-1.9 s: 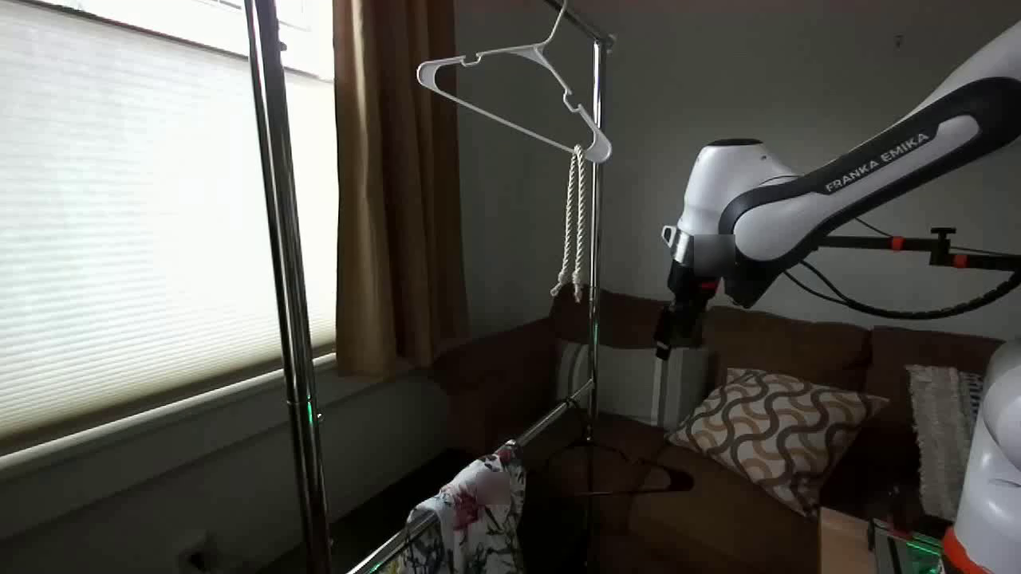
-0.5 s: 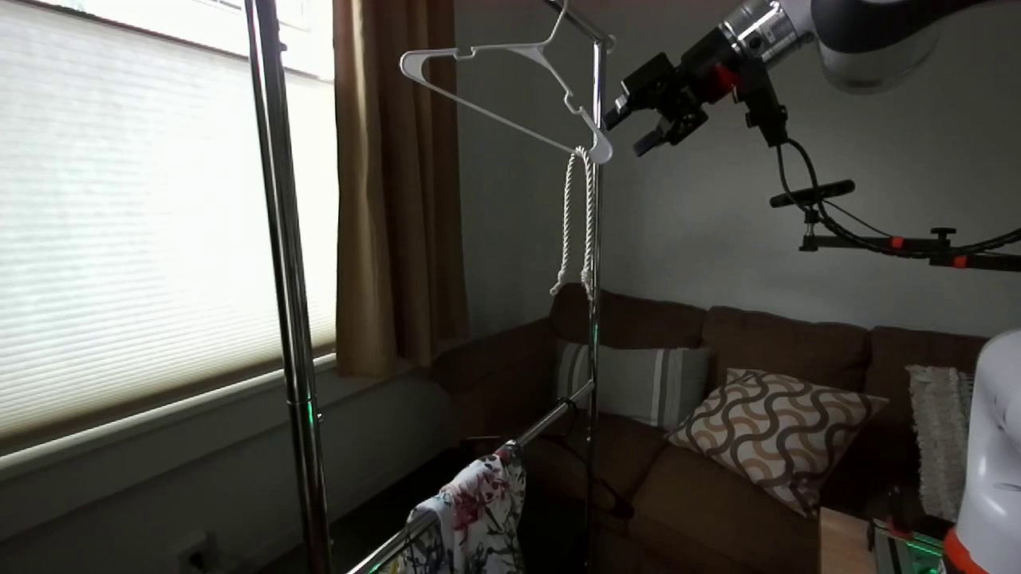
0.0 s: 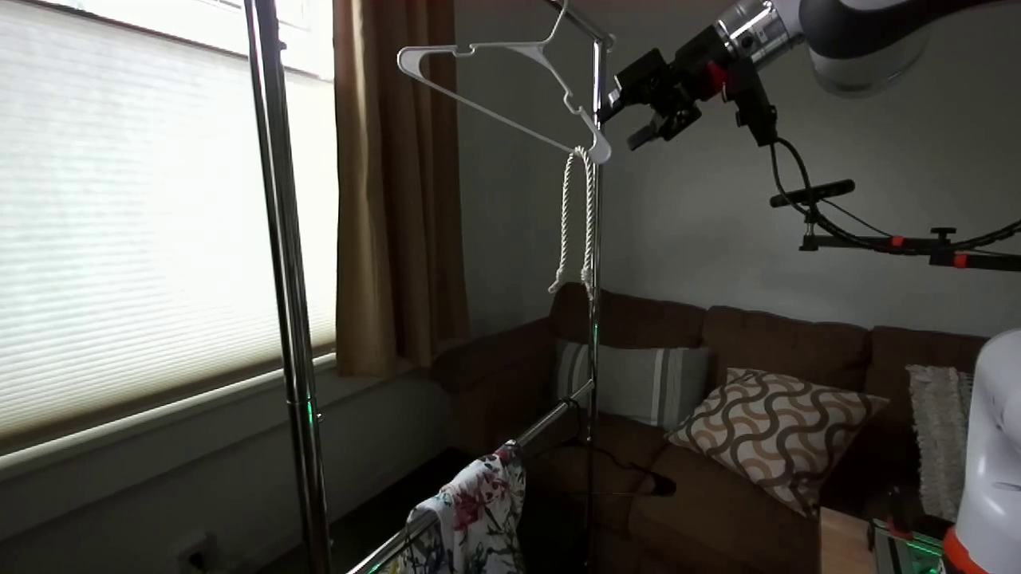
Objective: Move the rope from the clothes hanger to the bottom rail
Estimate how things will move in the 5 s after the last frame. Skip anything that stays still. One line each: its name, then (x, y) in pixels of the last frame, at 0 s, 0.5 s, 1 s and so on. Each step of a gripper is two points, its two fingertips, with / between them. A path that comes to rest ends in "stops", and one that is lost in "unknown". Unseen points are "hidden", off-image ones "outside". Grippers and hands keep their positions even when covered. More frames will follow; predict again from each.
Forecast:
white twisted rope: (576, 223) (576, 223) (574, 223) (574, 223) (574, 223) (574, 223) (573, 223) (573, 223) (570, 223) (562, 209) (563, 174)
white plastic clothes hanger: (518, 80) (518, 80) (518, 80) (518, 80) (518, 80) (518, 80) (518, 80) (518, 80) (516, 80) (534, 84) (573, 89)
gripper: (626, 146)/(597, 123) (607, 115)/(576, 108) (612, 120)/(580, 118) (628, 121)/(595, 126) (618, 143)/(587, 149) (599, 150)/(560, 147) (591, 150)/(551, 145) (587, 157)/(558, 154) (578, 158)/(570, 158) (573, 148)/(567, 147) (581, 108)/(576, 106)

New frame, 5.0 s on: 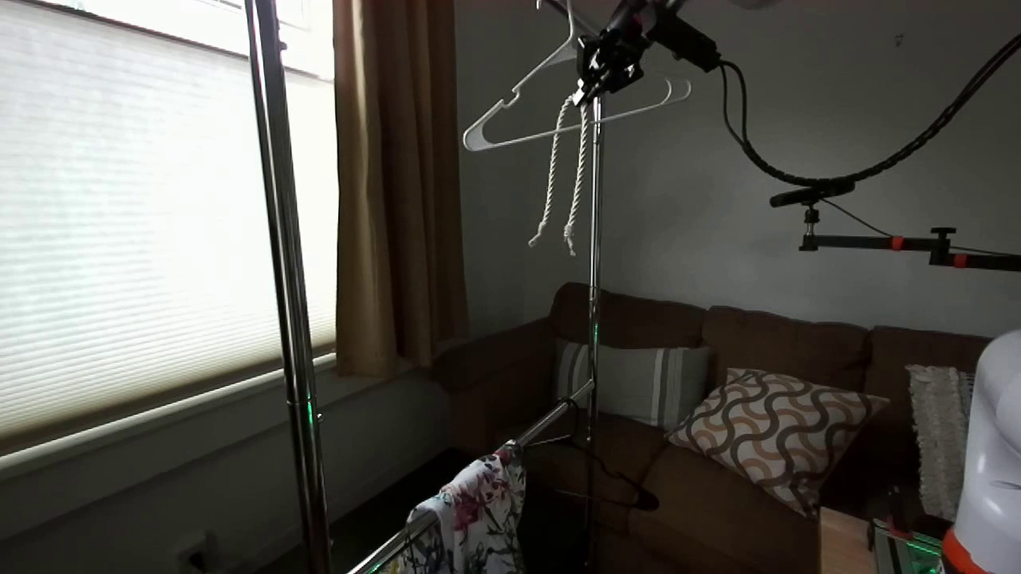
white twisted rope: (563, 174) (587, 137) (606, 91) (599, 46) (585, 19) (601, 97) (571, 258) (559, 302) (547, 346) (547, 368) (579, 388)
white plastic clothes hanger: (573, 89) (541, 89) (566, 81) (565, 85) (560, 89) stops
gripper: (581, 108)/(576, 106) (612, 68)/(609, 65) (630, 12)/(628, 7) outside outside (618, 15)/(616, 9) (576, 181)/(573, 180) (562, 264)/(558, 265) (540, 283)/(535, 284) (537, 309)/(533, 310) (579, 329)/(575, 331)

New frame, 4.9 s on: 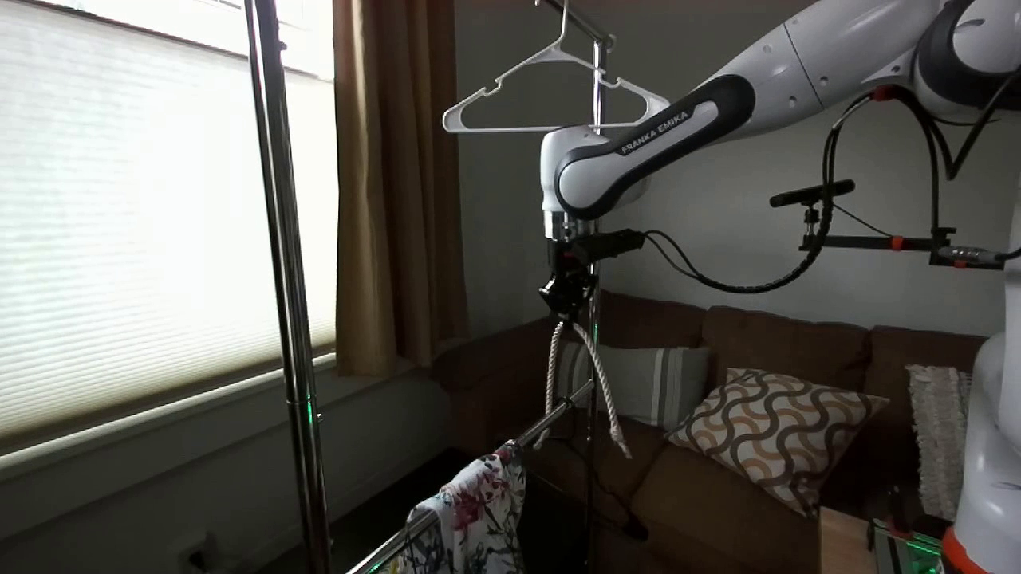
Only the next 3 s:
white twisted rope: (579, 387) (582, 393) (578, 447) (557, 469) (557, 476) (551, 474) (539, 469)
gripper: (574, 327)/(569, 329) (581, 331)/(577, 333) (569, 384)/(565, 386) (545, 410)/(541, 412) (535, 413)/(531, 415) (552, 414)/(543, 420) (569, 379)/(547, 396)

